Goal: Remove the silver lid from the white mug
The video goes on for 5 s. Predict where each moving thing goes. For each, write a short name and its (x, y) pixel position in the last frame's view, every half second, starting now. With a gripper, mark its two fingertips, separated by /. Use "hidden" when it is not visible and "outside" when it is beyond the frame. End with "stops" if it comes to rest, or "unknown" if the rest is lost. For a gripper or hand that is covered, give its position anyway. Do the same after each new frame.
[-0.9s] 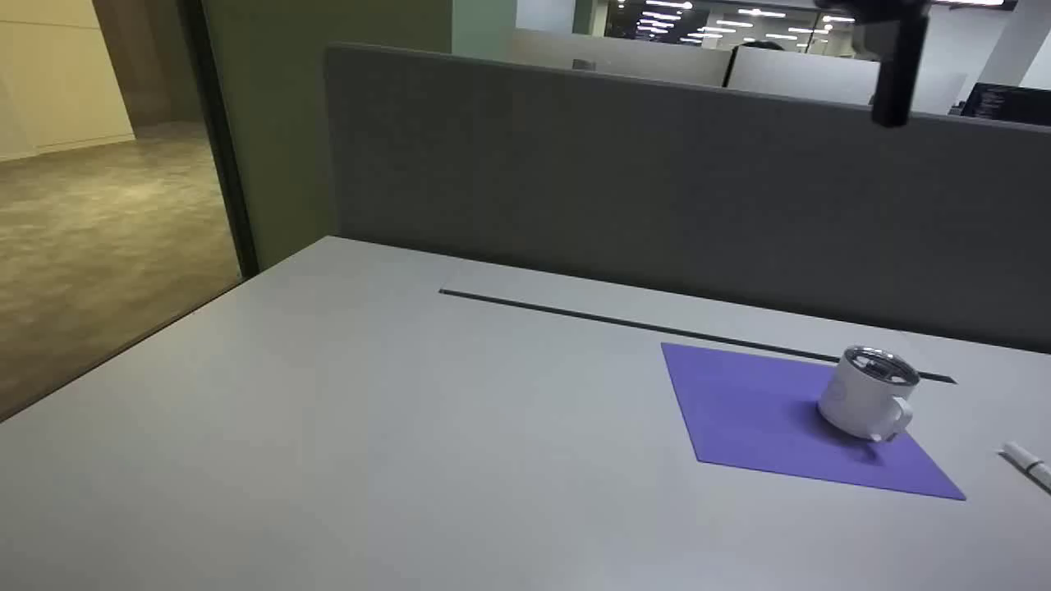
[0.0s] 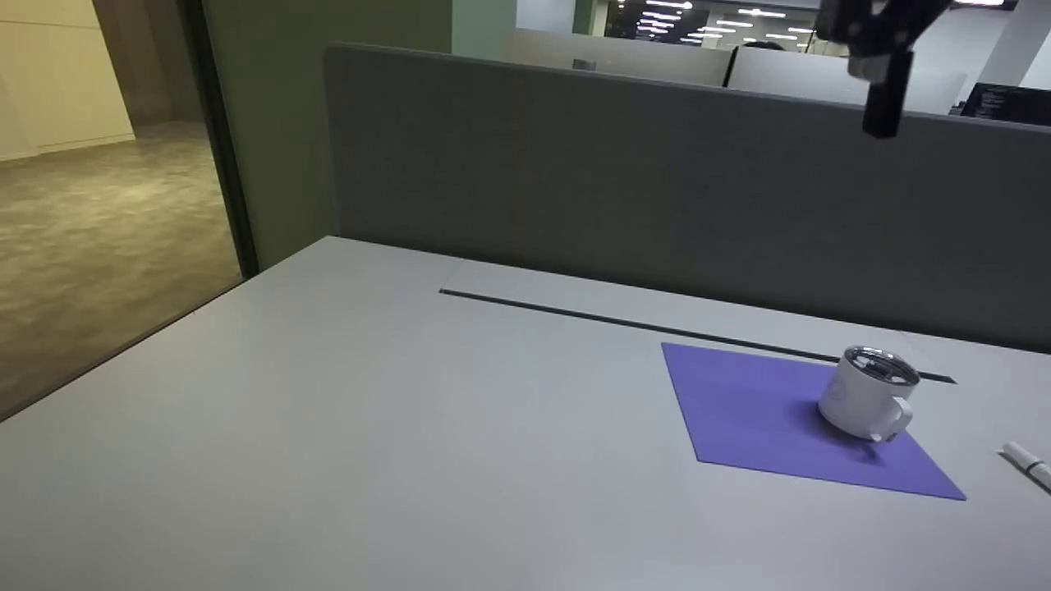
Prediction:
black robot gripper: (880, 135)/(1049, 136) (876, 249)/(952, 232) (913, 286)/(923, 287) (906, 282)/(915, 284) (900, 299)/(908, 301) (888, 337)/(895, 340) (874, 358)/(880, 361) (872, 361)/(879, 364) (872, 368)/(879, 372) (873, 369)/(880, 373) (895, 373)/(901, 375)

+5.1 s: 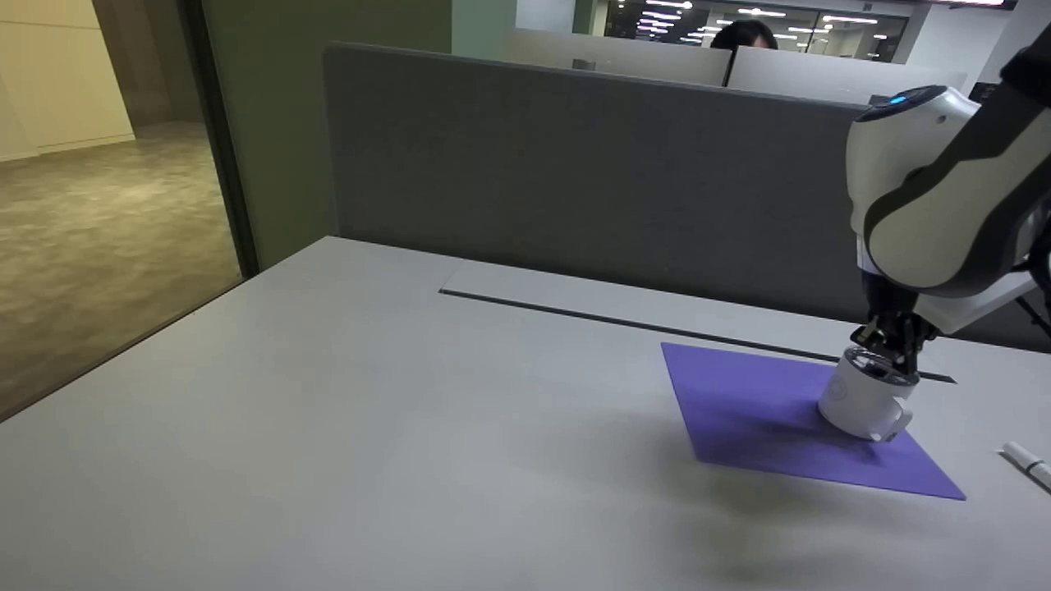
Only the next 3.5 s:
black robot gripper: (902, 374)/(908, 376) (877, 353)/(884, 354) (876, 368)/(882, 372) (881, 375)/(888, 378) (886, 361)/(893, 364) (911, 310)/(925, 311) (968, 259)/(1008, 257) (995, 254)/(1049, 254)

